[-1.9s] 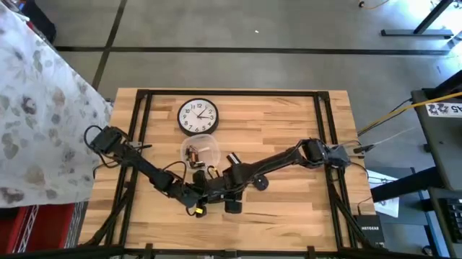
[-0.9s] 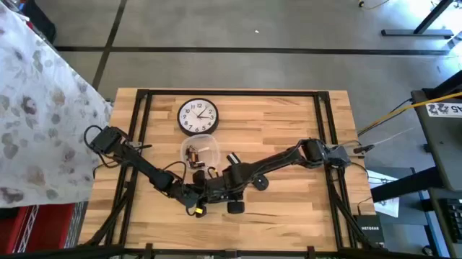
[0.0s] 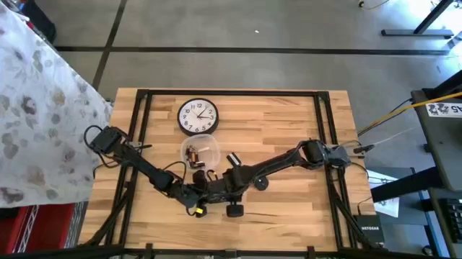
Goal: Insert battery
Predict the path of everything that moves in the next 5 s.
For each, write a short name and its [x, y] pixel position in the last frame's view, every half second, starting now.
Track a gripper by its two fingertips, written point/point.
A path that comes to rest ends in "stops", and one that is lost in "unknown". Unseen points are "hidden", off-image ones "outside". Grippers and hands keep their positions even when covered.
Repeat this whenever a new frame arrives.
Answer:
right gripper: [219, 197]/[219, 194] [219, 197]/[219, 194] [219, 198]/[219, 195] [218, 199]/[218, 196] [218, 197]/[218, 193] [222, 197]/[222, 194] [222, 197]/[222, 194] [223, 199]/[223, 195] [225, 199]/[225, 196] [228, 203]/[228, 200] [231, 213]/[231, 209]

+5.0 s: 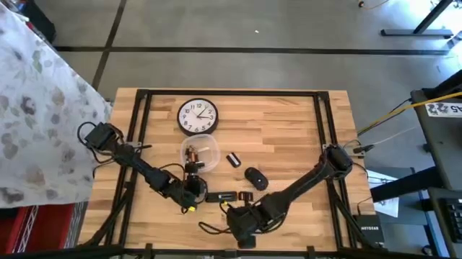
left gripper: [206, 201]/[206, 190] [204, 199]/[204, 188] [208, 204]/[209, 194] [213, 202]/[215, 194] [217, 200]/[218, 194] [219, 200]/[219, 194] [219, 199]/[220, 194] [219, 199]/[220, 194] [220, 199]/[221, 194] [222, 199]/[223, 194] [225, 198]/[226, 194]
right gripper: [231, 213]/[231, 209] [218, 208]/[218, 205] [216, 199]/[216, 196] [216, 199]/[216, 196] [216, 199]/[216, 196] [216, 199]/[216, 196] [216, 199]/[216, 196] [216, 199]/[216, 196] [217, 198]/[217, 196] [222, 198]/[222, 195] [226, 197]/[227, 194]

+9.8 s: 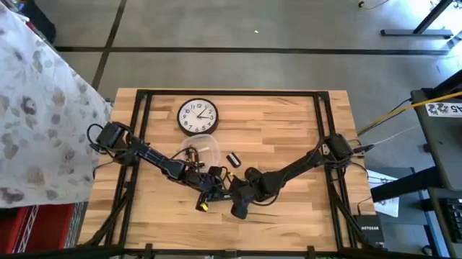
clear plastic tub of batteries: [200, 153] [200, 153] [200, 153] [200, 153] [200, 153] [201, 153] [202, 153] [206, 153] [209, 154] stops
left gripper: [228, 197]/[229, 194] [228, 197]/[229, 194] [218, 192]/[219, 189] [206, 184]/[207, 181] [193, 170]/[193, 168] [179, 157]/[180, 154] [182, 154]/[182, 152] [184, 154]/[184, 151] [186, 153]/[186, 150] [186, 153]/[186, 150] [182, 150]/[182, 148]
right gripper: [228, 196]/[229, 194] [223, 195]/[224, 192] [219, 194]/[220, 191] [213, 189]/[214, 186] [206, 173]/[205, 169] [198, 158]/[196, 153] [199, 160]/[194, 154] [200, 160]/[196, 155] [203, 162]/[199, 157] stops

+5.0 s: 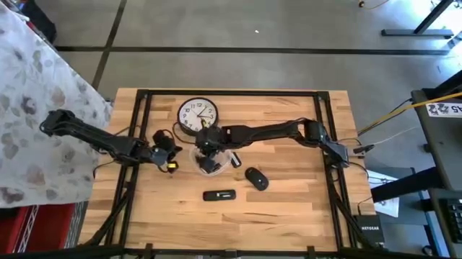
left gripper: [182, 150]/[182, 147] [182, 159]/[182, 157] [187, 182]/[187, 178] [202, 186]/[200, 176] [207, 173]/[202, 162] [207, 169]/[202, 159] [202, 171]/[198, 163] [195, 178]/[192, 171] [190, 175]/[188, 169] stops
right gripper: [203, 160]/[200, 157] [200, 167]/[199, 164] [202, 180]/[203, 177] [202, 174]/[204, 171] [204, 169]/[205, 167] [205, 167]/[207, 164] [213, 168]/[215, 165] [224, 173]/[225, 169] [225, 171]/[226, 166] [222, 169]/[224, 164] [223, 174]/[225, 169]

